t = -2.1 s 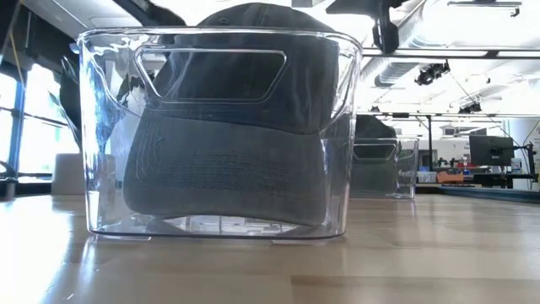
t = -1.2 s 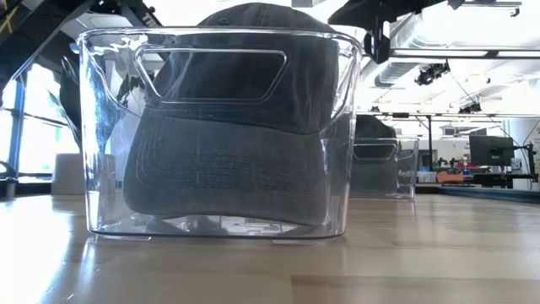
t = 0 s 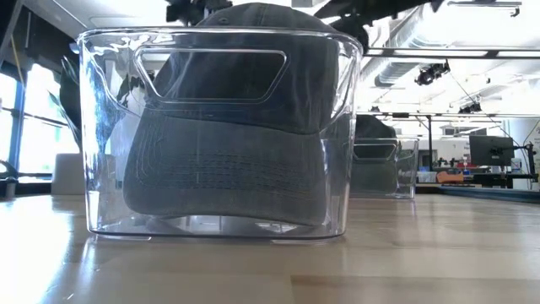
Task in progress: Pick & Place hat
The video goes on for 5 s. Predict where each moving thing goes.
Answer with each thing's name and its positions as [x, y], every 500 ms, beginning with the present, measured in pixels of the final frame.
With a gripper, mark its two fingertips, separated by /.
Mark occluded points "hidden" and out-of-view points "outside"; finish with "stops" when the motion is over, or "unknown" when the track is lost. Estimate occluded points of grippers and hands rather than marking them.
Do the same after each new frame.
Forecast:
robot's left gripper: [240, 69]/[240, 69] [253, 47]/[253, 47] [255, 46]/[255, 46] [267, 0]/outside outside outside outside outside outside outside outside
robot's right gripper: [311, 21]/[313, 31] [276, 37]/[279, 44] [275, 69]/[277, 77] outside outside outside outside outside outside outside outside

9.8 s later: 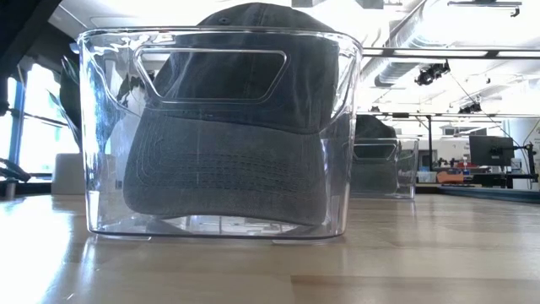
dark green baseball cap: hidden [370, 8] [371, 54] [374, 101] [373, 121] [370, 135] [370, 141] [373, 136] [374, 135] [371, 141] [370, 146]
robot's left gripper: outside outside [371, 5]/[371, 5] [373, 62]/[373, 62] [350, 92]/[351, 93] [337, 107]/[340, 106] [337, 106]/[341, 100] [341, 96]/[343, 88] [352, 76]/[350, 66] [351, 87]/[352, 83] [340, 59]/[342, 56]
robot's right gripper: outside outside [389, 51]/[389, 52] [388, 90]/[388, 90] [382, 109]/[382, 109] [380, 109]/[380, 109] [379, 94]/[381, 99] [368, 94]/[367, 104] [367, 74]/[367, 75] [364, 98]/[364, 98] [361, 100]/[361, 100]

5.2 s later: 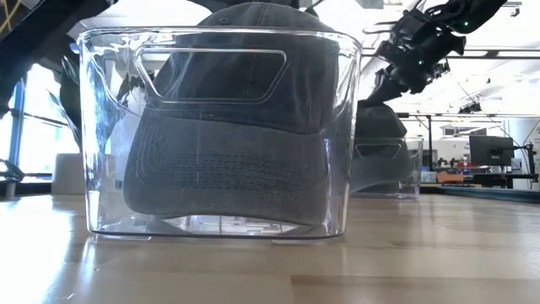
robot's left gripper: [337, 67]/[338, 61] [331, 80]/[334, 73] [309, 101]/[313, 97] [307, 91]/[308, 88] [307, 79]/[308, 76] [306, 72]/[306, 69] [308, 61]/[309, 58] [320, 51]/[321, 48] [322, 43]/[324, 39] [280, 40]/[281, 36] [195, 38]/[195, 34]
robot's right gripper: [364, 104]/[363, 103] [374, 89]/[374, 87] [379, 102]/[378, 104] [380, 151]/[380, 151] [370, 136]/[370, 136] [381, 44]/[381, 44] [431, 14]/[431, 14] [446, 30]/[446, 30] [426, 73]/[426, 73] stops

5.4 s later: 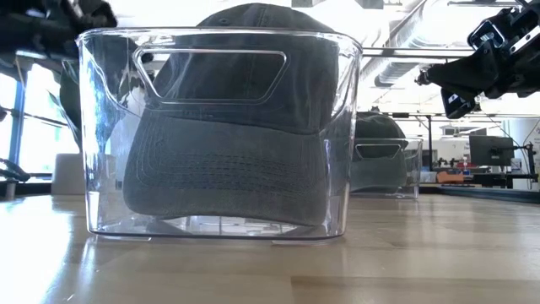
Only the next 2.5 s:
robot's left gripper: [158, 54]/[157, 52] [145, 72]/[145, 72] [140, 71]/[140, 71] [138, 73]/[138, 73] [134, 79]/[134, 79] [134, 79]/[134, 79]

